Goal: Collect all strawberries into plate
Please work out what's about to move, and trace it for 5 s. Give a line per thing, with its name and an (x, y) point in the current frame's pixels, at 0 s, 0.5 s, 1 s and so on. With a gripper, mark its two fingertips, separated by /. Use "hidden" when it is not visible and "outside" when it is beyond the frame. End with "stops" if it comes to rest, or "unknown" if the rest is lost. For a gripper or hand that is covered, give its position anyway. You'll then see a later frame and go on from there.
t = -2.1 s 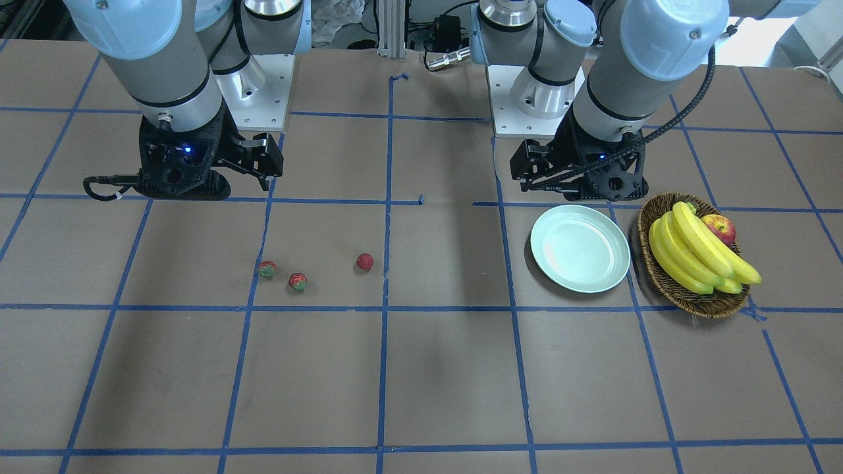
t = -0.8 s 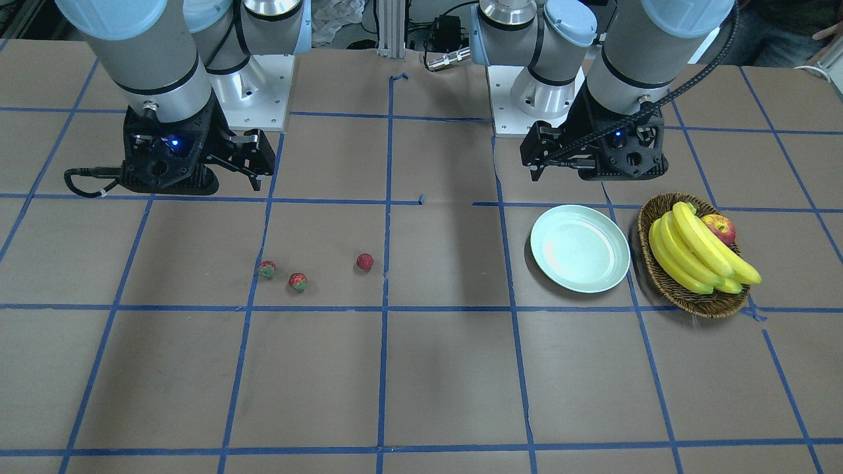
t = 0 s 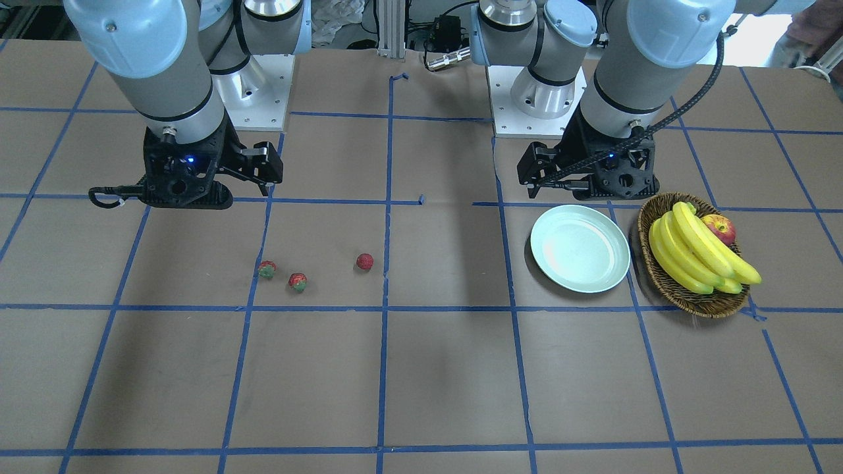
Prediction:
robot's left gripper: (591, 192)/(533, 194) (586, 198)/(529, 201) (582, 202)/(527, 205) (580, 207)/(525, 210) (580, 208)/(525, 212) (580, 209)/(526, 212) (582, 209)/(528, 212) (585, 209)/(530, 212) (593, 210)/(539, 215) stops
robot's right gripper: (264, 193)/(200, 190) (282, 229)/(224, 231) (304, 257)/(253, 265) (323, 271)/(282, 281) (325, 273)/(285, 284) (316, 277)/(295, 283) (308, 287)/(290, 293) (347, 270)/(329, 276) (425, 256)/(409, 263) (443, 262)/(429, 269) (451, 257)/(424, 269)

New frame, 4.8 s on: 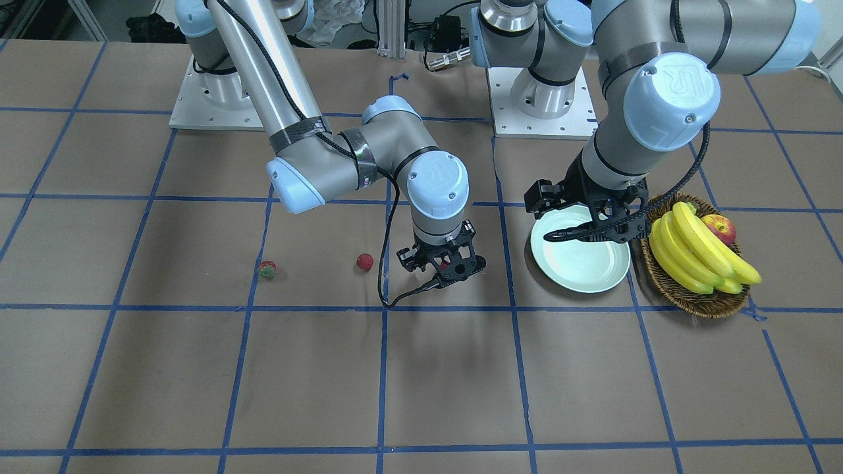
red strawberry: (365, 262) (365, 262) (365, 262) (365, 262) (365, 262) (372, 263) (381, 264) (389, 266) (399, 267) (409, 268) (419, 269)
robot's right gripper: (450, 258)/(425, 269) (443, 248)/(398, 266) (397, 246)/(352, 264) (392, 242)/(350, 259) (390, 246)/(351, 263) (385, 253)/(356, 266) (378, 261)/(364, 268) (391, 266)/(376, 272) (406, 261)/(392, 268) (414, 257)/(398, 266) (407, 247)/(365, 268)

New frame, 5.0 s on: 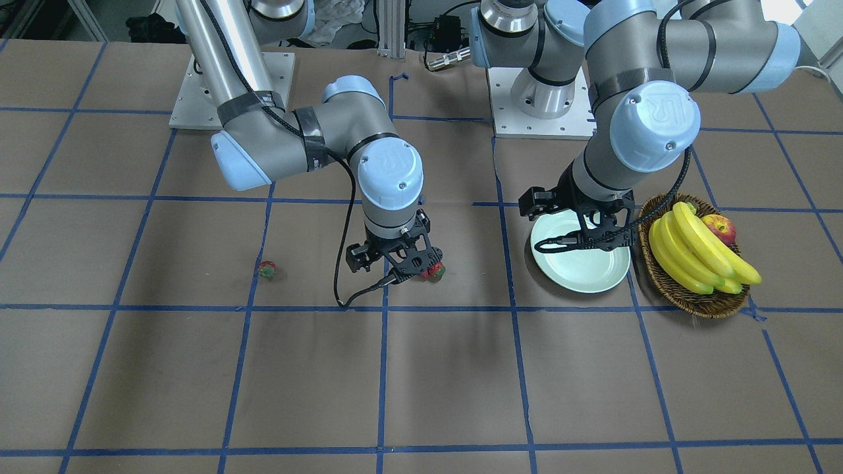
red strawberry with green top: (266, 270) hidden hidden hidden hidden hidden hidden hidden hidden hidden (477, 277)
robot's left gripper: (583, 211)/(532, 216) (584, 212)/(533, 216) (584, 213)/(533, 218) (583, 213)/(532, 218) (583, 213)/(532, 218) (582, 213)/(532, 218) (583, 213)/(532, 217) (595, 212)/(544, 217) (619, 210)/(567, 217) stops
robot's right gripper: (408, 248)/(367, 269) (328, 257)/(277, 276) (293, 262)/(245, 279) (295, 259)/(250, 275) (293, 261)/(252, 276) (276, 268)/(260, 274) (286, 279)/(268, 285) (386, 253)/(369, 259) (465, 245)/(450, 251) (479, 248)/(465, 254) (482, 249)/(459, 259)

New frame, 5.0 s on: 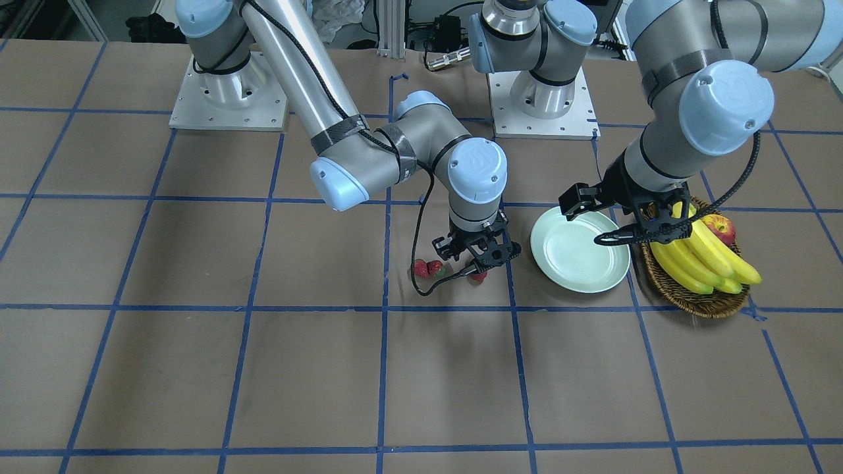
red strawberry with green top: (477, 276) (491, 281) hidden hidden hidden hidden hidden hidden hidden hidden (583, 251)
robot's left gripper: (621, 210)/(569, 216) (615, 213)/(565, 220) (599, 232)/(550, 243) (552, 268)/(506, 281) (523, 286)/(480, 299) (513, 286)/(472, 298) (506, 272)/(475, 282) (502, 273)/(487, 278) (536, 251)/(521, 255) (582, 233)/(566, 236) (603, 235)/(581, 236)
robot's right gripper: (482, 249)/(460, 259) (482, 231)/(437, 249) (394, 207)/(338, 222) (316, 203)/(253, 217) (283, 199)/(219, 212) stops

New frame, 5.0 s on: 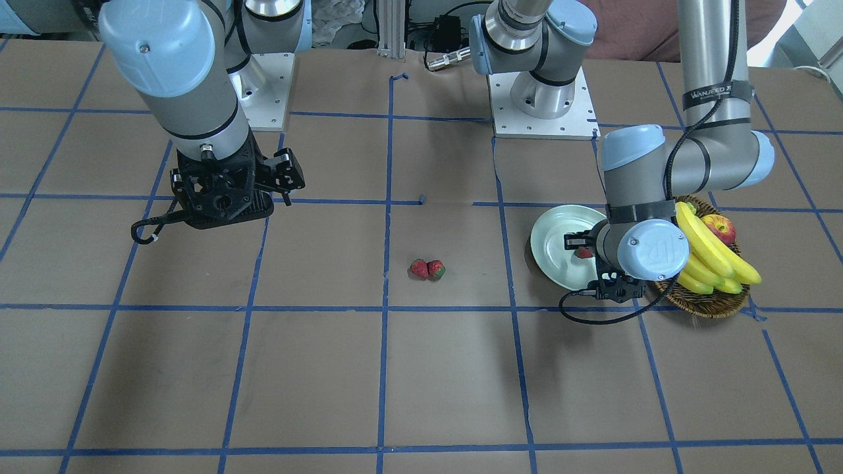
red strawberry with green top: (584, 252) (550, 244) hidden hidden hidden hidden hidden hidden hidden (547, 244) hidden
robot's left gripper: (602, 235)/(581, 236) (604, 253)/(557, 257) (547, 263)/(502, 274) (493, 262)/(452, 275) (471, 264)/(432, 275) (460, 259)/(428, 268) (456, 261)/(429, 268) (449, 263)/(436, 267) (485, 260)/(471, 262) (578, 244)/(562, 245) (602, 242)/(585, 242)

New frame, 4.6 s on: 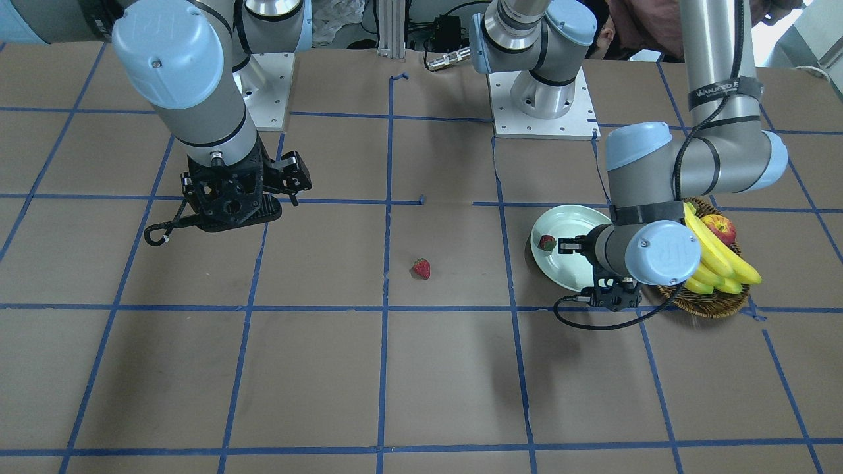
red strawberry: (421, 269) (421, 269) (421, 269) (421, 269) (421, 269) (421, 269) hidden hidden hidden hidden (587, 263)
robot's left gripper: (587, 244)/(571, 244) (602, 242)/(584, 242) (598, 254)/(553, 255) (515, 258)/(472, 268) (457, 263)/(417, 276) (437, 265)/(404, 276) (429, 267)/(417, 270) (470, 262)/(457, 265) (549, 243)/(534, 244) (587, 238)/(573, 237) (604, 250)/(576, 249)

